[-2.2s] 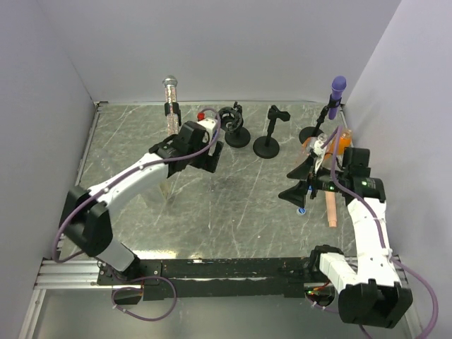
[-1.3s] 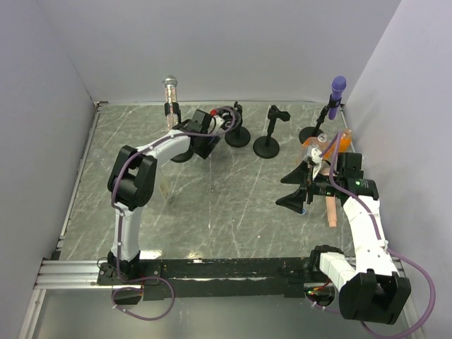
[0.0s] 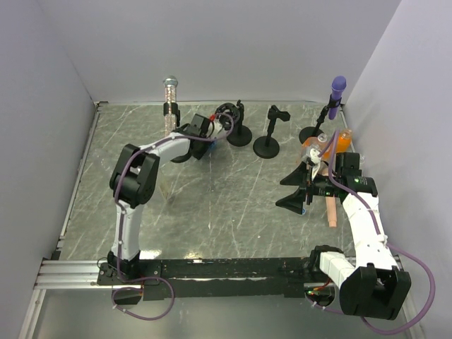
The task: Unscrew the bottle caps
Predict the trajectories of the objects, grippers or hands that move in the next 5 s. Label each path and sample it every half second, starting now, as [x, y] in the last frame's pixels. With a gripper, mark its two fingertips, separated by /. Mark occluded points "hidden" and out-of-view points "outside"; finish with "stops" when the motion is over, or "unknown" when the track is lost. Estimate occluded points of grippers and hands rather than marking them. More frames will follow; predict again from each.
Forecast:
clear bottle with blue label: [212, 143] [220, 169] [231, 195] [241, 212] [242, 211] [241, 210] [241, 207] [241, 206] [241, 207] [241, 209] [245, 211]
robot's left gripper: [194, 151]/[199, 156] [194, 173]/[199, 179] [210, 203]/[214, 211] [217, 214]/[220, 223] [219, 213]/[222, 222] [209, 195]/[222, 219] [200, 194]/[212, 221] [214, 200]/[221, 225] [218, 201]/[222, 218] [220, 207]/[222, 216] [224, 208]/[226, 217]
robot's right gripper: [276, 202]/[280, 182] [276, 205]/[280, 184] [278, 204]/[277, 175] [268, 217]/[260, 190] [263, 216]/[258, 198] [262, 218]/[258, 202] [261, 217]/[258, 202] [262, 220]/[258, 205] [262, 221]/[258, 206] [262, 222]/[258, 207] [261, 225]/[254, 198]

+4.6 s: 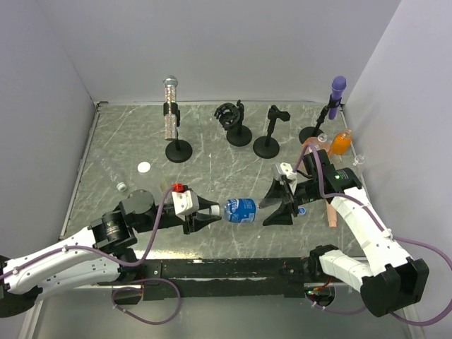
clear bottle with blue label: [242, 210] [246, 212] [249, 208] [251, 209] [252, 210] [252, 209] [252, 208] [253, 203] [254, 197] [255, 193] [256, 194]
robot's left gripper: [219, 207]/[221, 216] [225, 207]/[227, 216] [230, 201]/[233, 209] [221, 191]/[231, 219] [227, 193]/[231, 225] [231, 195]/[234, 222] [232, 204]/[233, 211] [232, 199]/[234, 203] [232, 190]/[236, 189] [221, 191]/[237, 191] [214, 193]/[219, 223]
robot's right gripper: [262, 223]/[258, 207] [259, 227]/[252, 200] [251, 224]/[246, 205] [253, 223]/[249, 209] [256, 225]/[252, 211] [256, 224]/[252, 210] [256, 224]/[252, 210] [255, 219]/[253, 205] [256, 213]/[256, 199] stops

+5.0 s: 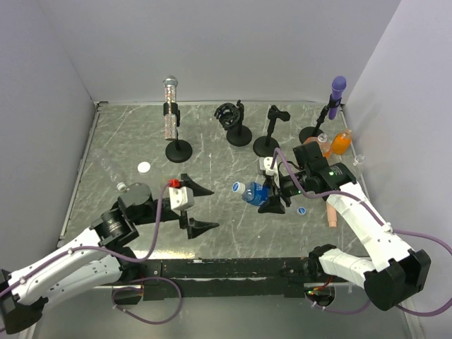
robot's left gripper: [214, 193]/[219, 223] [234, 186]/[235, 215] [240, 191]/[240, 203] [241, 188]/[241, 204] [241, 192]/[241, 198] [236, 189]/[240, 190] [225, 188]/[243, 187] [209, 191]/[216, 220] [231, 185]/[233, 216] [239, 187]/[239, 207] [240, 190]/[241, 199]

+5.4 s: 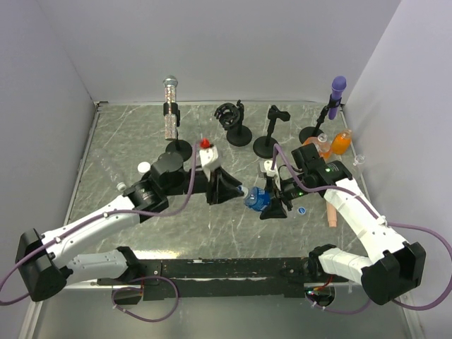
robot's left gripper: [242, 186]/[244, 192] [236, 187]/[243, 187] [217, 182]/[229, 199] [228, 182]/[231, 213] [239, 185]/[239, 207] [241, 188]/[241, 194] [240, 187]/[242, 190] [229, 186]/[243, 191] [217, 187]/[222, 218] [237, 183]/[238, 209] [242, 189]/[242, 198]

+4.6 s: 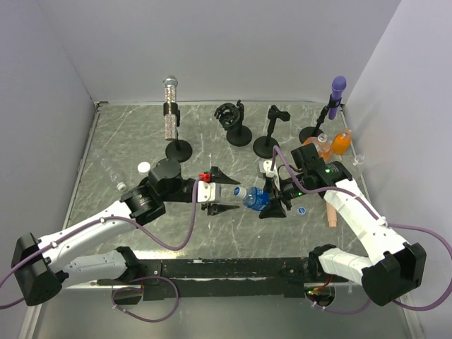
clear bottle with blue label: [257, 198] [258, 198] [258, 198] [257, 198] [257, 198] [257, 198] [258, 198] [259, 195] [260, 192] stops
robot's left gripper: [240, 184]/[239, 206] [242, 188]/[242, 198] [241, 190]/[245, 194] [231, 188]/[247, 195] [215, 188]/[220, 219] [240, 183]/[239, 210] [242, 188]/[242, 200] [243, 186]/[245, 193] [243, 182]/[247, 184] [236, 177]/[249, 184] [216, 175]/[225, 198]
robot's right gripper: [259, 216]/[258, 202] [259, 216]/[258, 202] [260, 216]/[259, 203] [259, 216]/[258, 203] [259, 216]/[258, 202] [259, 216]/[258, 202] [259, 216]/[258, 202] [261, 215]/[260, 201] [263, 209]/[264, 196] [261, 207]/[262, 194] [261, 207]/[261, 194]

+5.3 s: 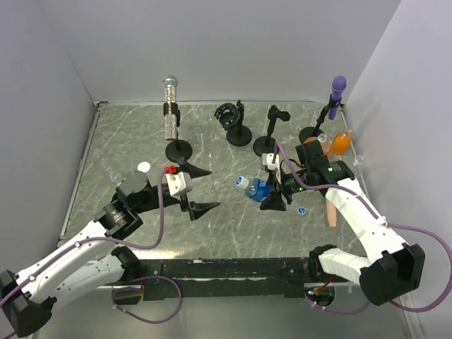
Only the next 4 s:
robot's left gripper: [211, 173]/[220, 202] [230, 169]/[232, 199] [243, 174]/[241, 193] [242, 180]/[242, 189] [243, 179]/[245, 184] [239, 182]/[245, 182] [229, 176]/[242, 183] [209, 176]/[217, 206] [235, 169]/[234, 200]

